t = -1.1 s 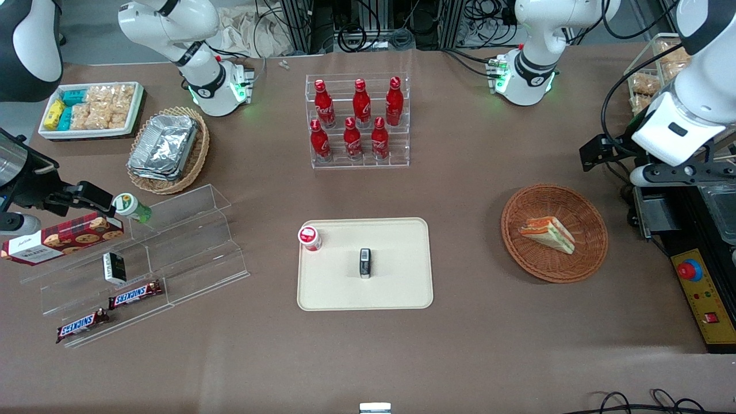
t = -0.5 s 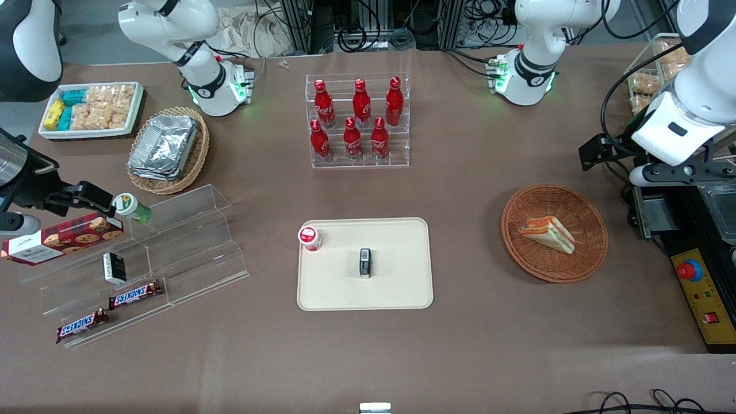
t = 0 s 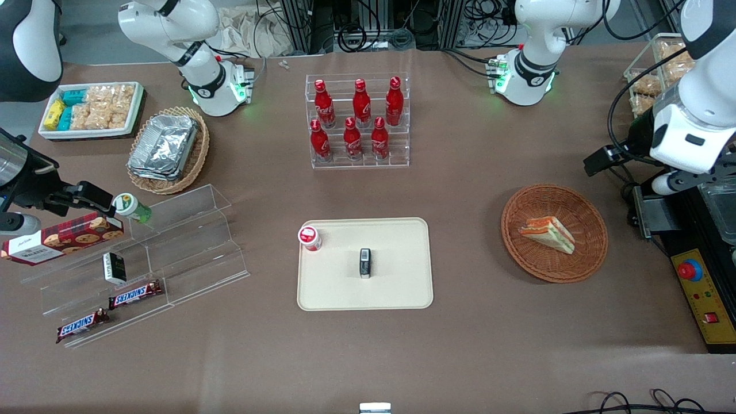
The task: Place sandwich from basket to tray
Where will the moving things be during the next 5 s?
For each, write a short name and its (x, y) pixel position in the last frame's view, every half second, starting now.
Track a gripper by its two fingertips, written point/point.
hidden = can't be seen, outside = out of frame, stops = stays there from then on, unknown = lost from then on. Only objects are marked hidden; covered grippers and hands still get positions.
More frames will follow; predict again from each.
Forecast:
triangular sandwich: (549, 233) (549, 233) (549, 233) (549, 233) (549, 233) (549, 233) (549, 233) (552, 223) (507, 220) (448, 235) (420, 254)
gripper: (589, 173)/(631, 158) (604, 190)/(634, 165) (592, 211)/(611, 182) (568, 233)/(581, 203) (548, 240)/(561, 213) (538, 240)/(551, 215) (542, 236)/(548, 225) (555, 221)/(559, 215) (503, 209)/(510, 206) (440, 217)/(447, 216) (414, 242)/(421, 242)

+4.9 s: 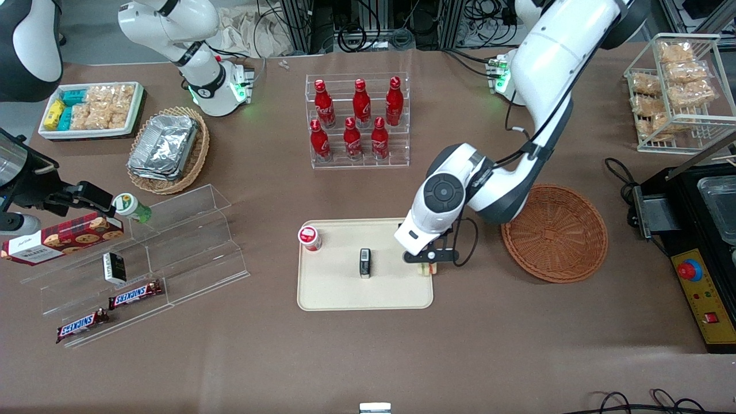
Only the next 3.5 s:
triangular sandwich: (423, 251) (410, 262) stops
gripper: (418, 237)/(425, 236) (404, 249)/(412, 250) (393, 251)/(421, 254) (404, 236)/(439, 235) (459, 213)/(498, 211) (536, 196)/(581, 194) (611, 170)/(658, 169) unknown

